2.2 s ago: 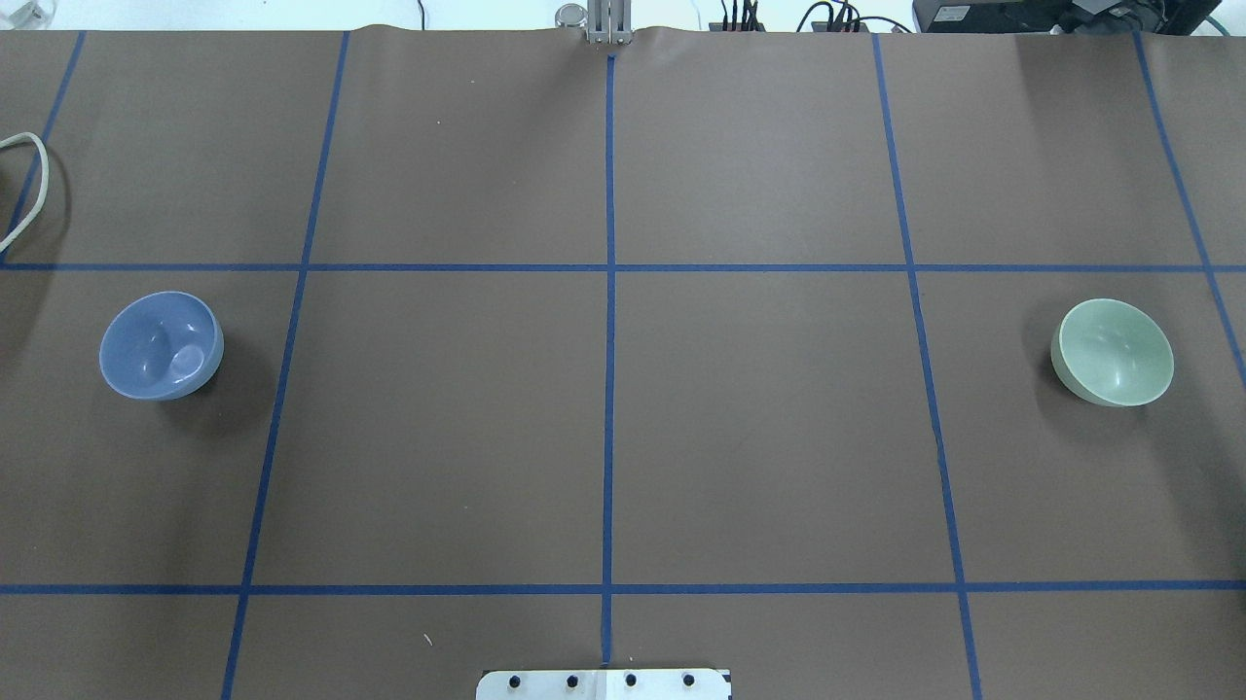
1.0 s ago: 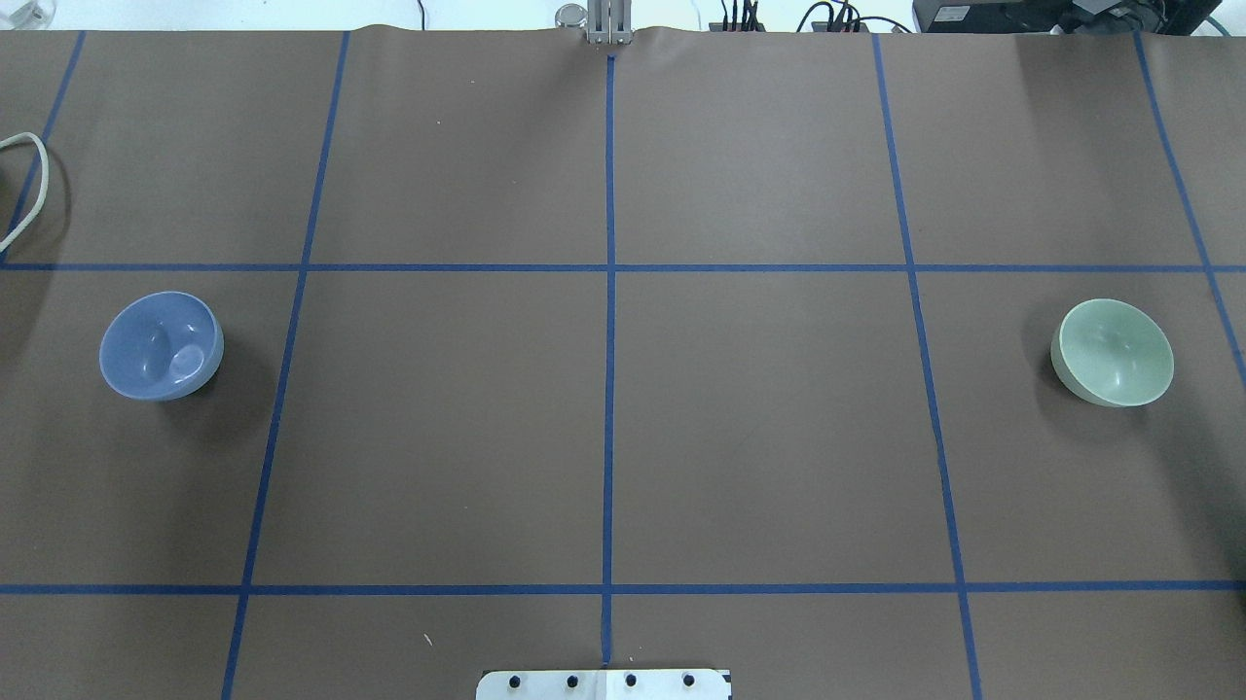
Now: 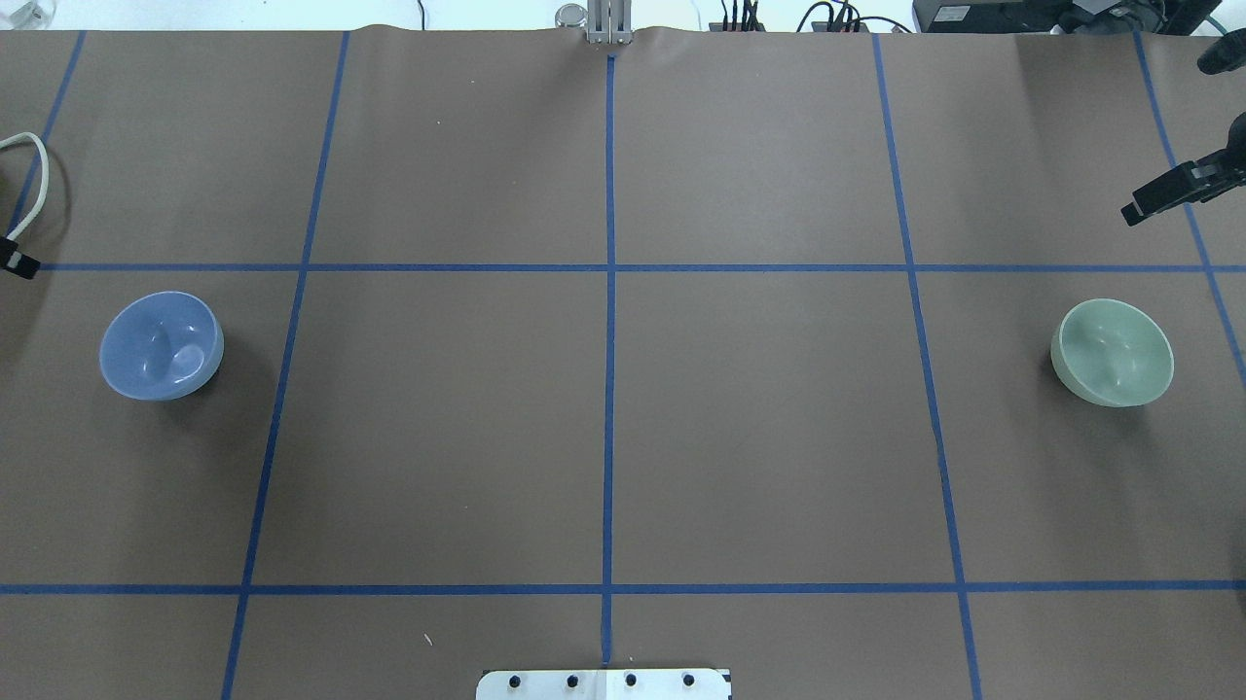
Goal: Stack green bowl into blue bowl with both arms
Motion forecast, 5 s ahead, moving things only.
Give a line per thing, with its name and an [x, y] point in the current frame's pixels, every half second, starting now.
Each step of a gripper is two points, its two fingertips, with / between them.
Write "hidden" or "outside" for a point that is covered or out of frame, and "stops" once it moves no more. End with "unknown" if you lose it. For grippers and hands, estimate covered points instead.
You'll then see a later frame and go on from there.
blue bowl: [162, 346] [162, 346] [161, 346] [203, 334] [314, 309] [425, 284] [551, 323] [599, 364] [601, 371] stops
robot's left gripper: outside/[36, 272] [59, 300]/[115, 317] [92, 309]/[140, 326] [132, 312]/[136, 314] [173, 280]/[176, 281] [358, 276]/[360, 276] [510, 326]/[513, 326] [544, 365]/[547, 365] [546, 369]/[551, 369] [525, 352]/[575, 352] [433, 304]/[506, 304]

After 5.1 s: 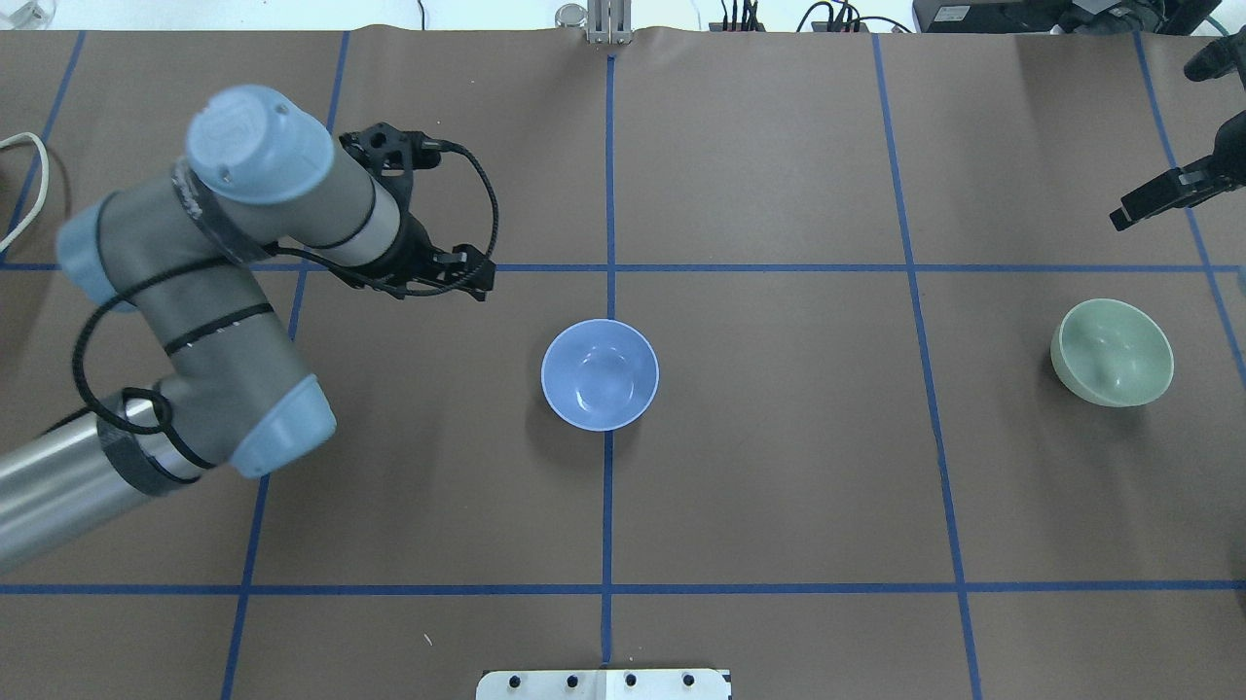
green bowl: [1112, 352] [1112, 352] [1112, 352] [1112, 352] [1112, 352] [1107, 345] [1093, 326] [1080, 308] [982, 283] [786, 250] [662, 298]
robot's left gripper: [406, 289]/[479, 292] [150, 174]/[228, 196] outside outside outside outside outside outside outside outside outside
robot's right gripper: [1117, 222]/[1183, 200] [1132, 241]/[1196, 218] [1159, 271]/[1221, 246] [1184, 309]/[1243, 281] [1157, 318]/[1211, 289] [1122, 325]/[1172, 298] [1133, 327]/[1144, 321] [1129, 316]/[1132, 315] [1057, 242]/[1060, 242] [842, 241]/[846, 241] [686, 314]/[690, 314]

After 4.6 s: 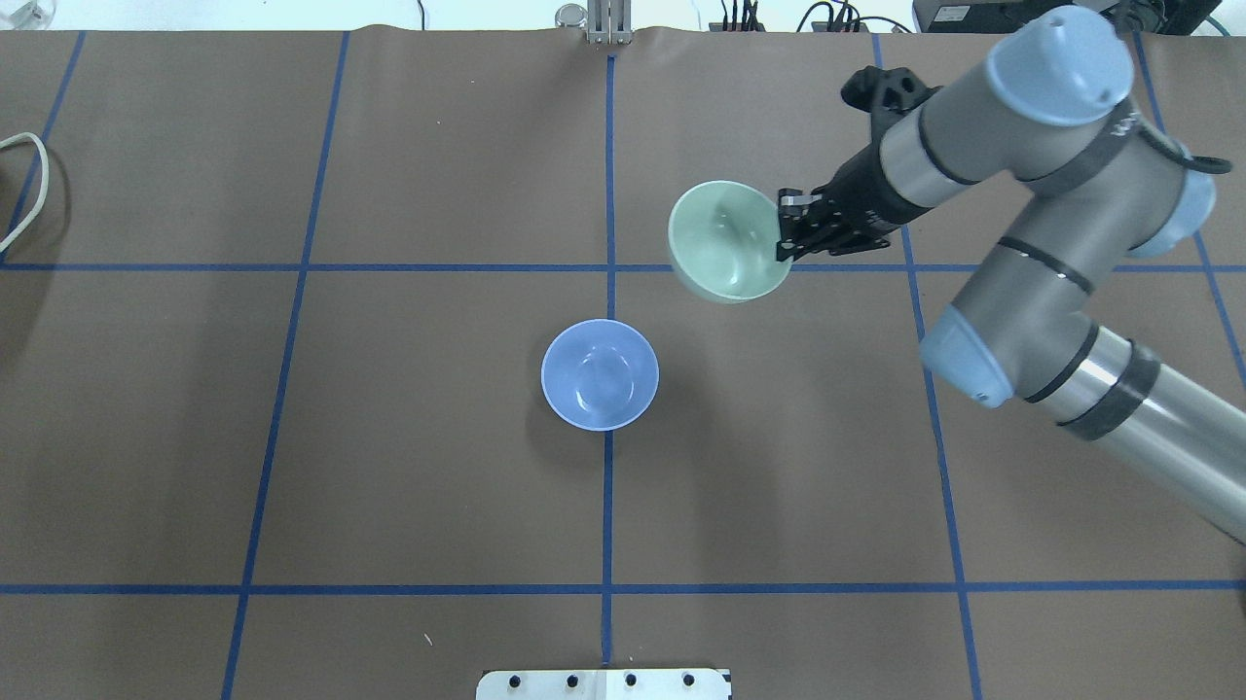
green bowl: [730, 241] [635, 320] [594, 364] stops
robot's right gripper: [785, 255]/[788, 256] [665, 337]/[669, 338] [651, 374]/[655, 375] [648, 374]/[652, 374] [648, 374]/[652, 374] [654, 377]/[658, 377] [654, 376]/[658, 377] [638, 371]/[676, 374] [639, 304]/[715, 313] [813, 172]/[889, 178] [1068, 136]/[1144, 132]

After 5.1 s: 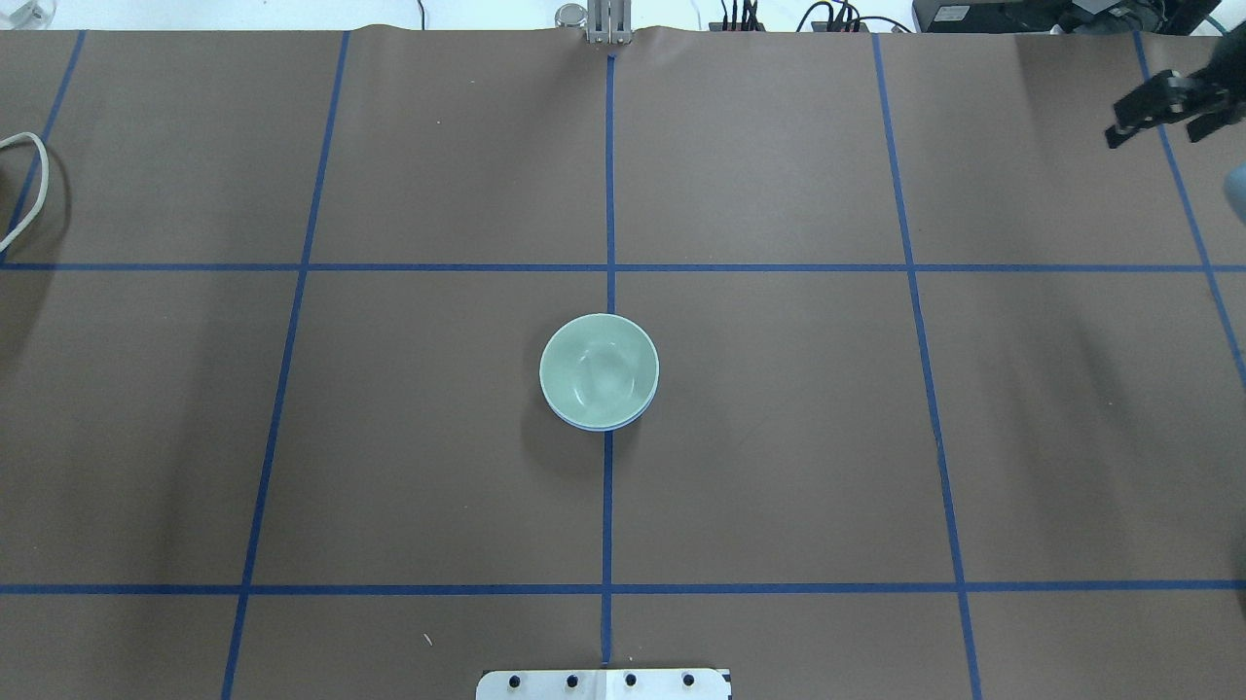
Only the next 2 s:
robot's right gripper: [1106, 141]/[1182, 135] outside outside stops

